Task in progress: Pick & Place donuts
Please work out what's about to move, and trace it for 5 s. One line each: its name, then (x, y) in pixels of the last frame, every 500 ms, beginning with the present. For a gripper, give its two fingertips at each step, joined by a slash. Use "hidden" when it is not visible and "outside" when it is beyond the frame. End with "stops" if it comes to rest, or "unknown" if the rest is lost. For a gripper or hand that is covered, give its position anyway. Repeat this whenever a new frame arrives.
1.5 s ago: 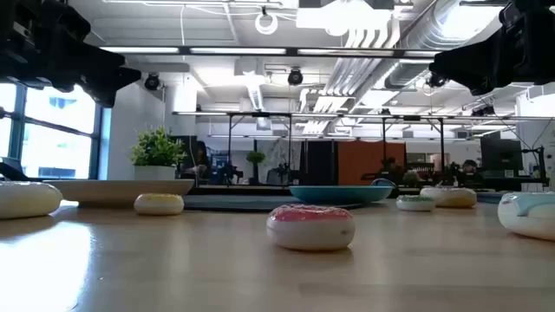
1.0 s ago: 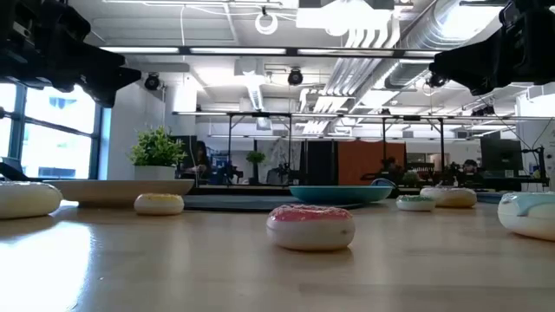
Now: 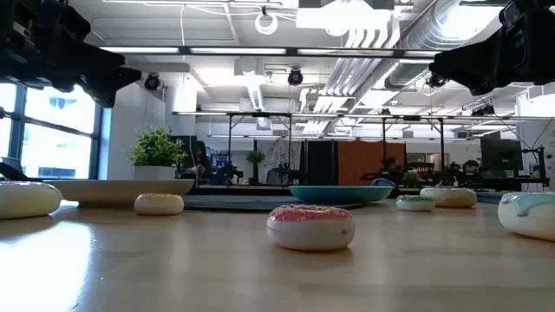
large white donut: (16, 200) (16, 200) (16, 200) (16, 200) (16, 200) (16, 200) (16, 200) (16, 200) (15, 199) (15, 199) (39, 194)
robot's left gripper: (138, 77)/(123, 64) (138, 77)/(123, 64) (138, 77)/(123, 64) (141, 51)/(127, 32) (143, 55)/(132, 36) (142, 3)/outside (109, 63)/(95, 37) (17, 128)/(4, 116) outside outside outside
robot's right gripper: (434, 61)/(428, 68) (434, 61)/(428, 68) (434, 61)/(428, 68) (434, 61)/(428, 68) (434, 61)/(428, 68) (434, 61)/(428, 68) (434, 61)/(428, 68) (436, 54)/(429, 66) (439, 47)/(430, 62) (438, 46)/(430, 61) (439, 42)/(430, 57)

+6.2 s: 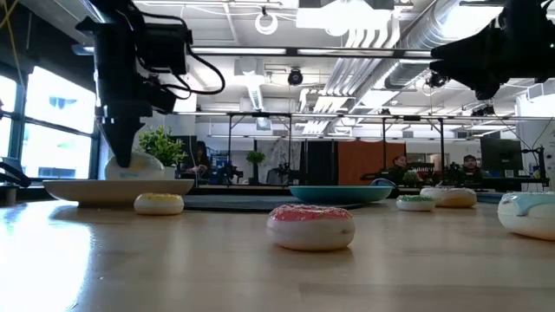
large white donut: (134, 172) (133, 182) (132, 189) (132, 189) (132, 189) (132, 189) (132, 189) (132, 189) (124, 189) (114, 189) (121, 189)
large lilac-iced donut: (448, 197) (448, 197) (448, 197) (448, 197) (448, 197) (449, 197) (427, 175) (295, 149) (214, 140) (152, 135) (162, 172)
beige plate: (118, 192) (118, 192) (118, 192) (118, 192) (118, 192) (118, 192) (118, 192) (118, 192) (111, 192) (102, 192) (115, 192)
robot's left gripper: (127, 162)/(127, 162) (128, 160)/(130, 164) (177, 132)/(181, 133) (217, 99)/(220, 97) (214, 101)/(217, 99) (213, 102)/(215, 98) (212, 102)/(216, 98) (208, 54)/(210, 42) (183, 29)/(184, 14) (187, 34)/(189, 19) (187, 32)/(189, 18)
robot's right gripper: (430, 55)/(429, 66) (431, 51)/(429, 63) (416, 40)/(413, 53) (453, 140)/(454, 138) (459, 188)/(456, 181) (439, 201)/(444, 195) (429, 182)/(429, 182) (281, 135)/(282, 136) (173, 162)/(174, 162) (140, 130)/(142, 130) (154, 171)/(159, 171)

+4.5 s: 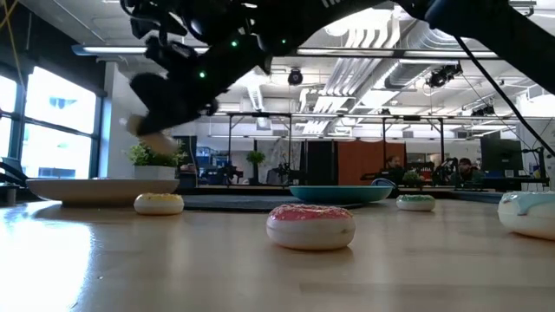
large lilac-iced donut: (152, 135) (162, 172) (167, 179) stops
large blue-iced donut: (546, 216) (546, 216) (546, 216) (546, 216) (546, 216) (546, 216) (545, 212) (551, 216) (547, 210) (538, 196) (325, 54)
beige plate: (102, 192) (115, 192) (128, 192) stops
robot's left gripper: (187, 34)/(189, 19) (187, 32)/(189, 18) (187, 32)/(189, 18) (186, 30)/(188, 15) (183, 26)/(184, 11) (182, 27)/(183, 13) (182, 28)/(183, 13) (182, 28)/(183, 13) (182, 27)/(183, 11) stops
robot's right gripper: (140, 130)/(142, 130) (154, 171)/(159, 171) (157, 171)/(169, 169) (214, 136)/(217, 136) (372, 91)/(369, 96) (536, 151)/(510, 169) (538, 196)/(510, 202) (521, 138)/(491, 155) outside/(529, 203) (544, 189)/(527, 196) (332, 48)/(334, 50)

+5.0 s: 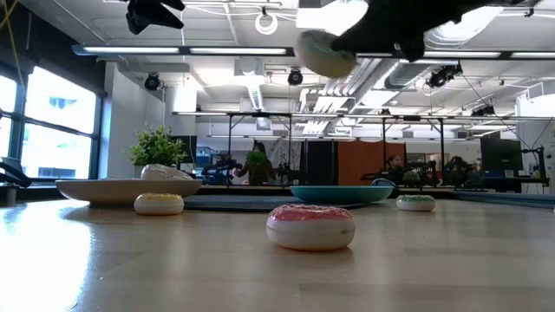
large blue-iced donut: (325, 54) (230, 107) (135, 161) (133, 176) stops
robot's right gripper: (332, 48)/(334, 50) (220, 96)/(221, 96) (150, 147)/(152, 147) (133, 150)/(146, 150) (185, 123)/(195, 122) (369, 121)/(367, 121) (429, 188)/(424, 182) (407, 156)/(402, 157) (427, 197)/(418, 198) (403, 178)/(396, 177) (420, 206)/(414, 202)

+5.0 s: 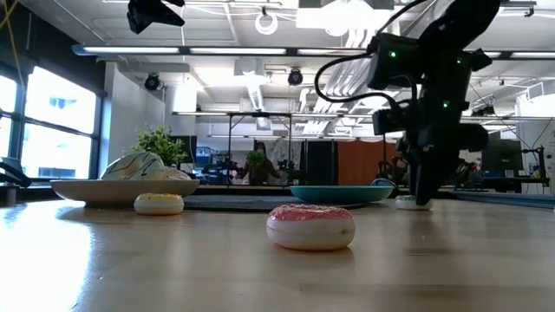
small green-iced donut: (414, 202) (393, 187) (337, 158) hidden hidden hidden hidden hidden hidden hidden hidden
small mint-iced donut: hidden hidden hidden hidden hidden hidden hidden hidden (346, 133) (343, 162) (359, 183)
robot's right gripper: (420, 206)/(414, 202) (393, 186)/(392, 186) (336, 152)/(337, 151) (337, 179)/(340, 179) (344, 169)/(349, 166) (502, 145)/(490, 148) outside outside (347, 137)/(347, 137) (355, 171)/(356, 171) (364, 190)/(368, 189)

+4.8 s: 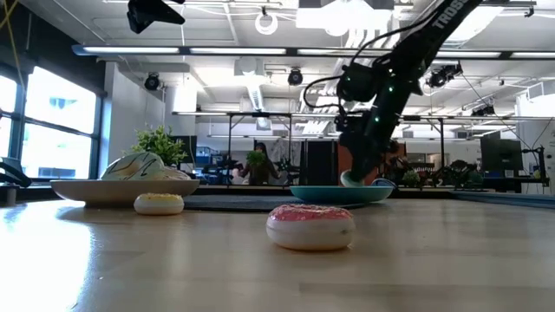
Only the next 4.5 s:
small mint-iced donut: (352, 180) (369, 188) (362, 156) (355, 148) (349, 154) (343, 149) hidden hidden hidden hidden
robot's left gripper: (184, 21)/(185, 3) (184, 21)/(185, 3) (190, 38)/(193, 24) (280, 79)/(285, 66) (335, 123)/(344, 114) (327, 146)/(337, 142) (324, 132)/(333, 126) (271, 31)/(274, 18) (241, 31)/(244, 18) (245, 32)/(247, 19)
robot's right gripper: (353, 184)/(356, 183) (372, 194)/(377, 192) (361, 160)/(365, 161) (358, 149)/(364, 151) (350, 157)/(355, 159) (339, 137)/(342, 141) (370, 149)/(373, 151) (482, 135)/(479, 142) outside outside

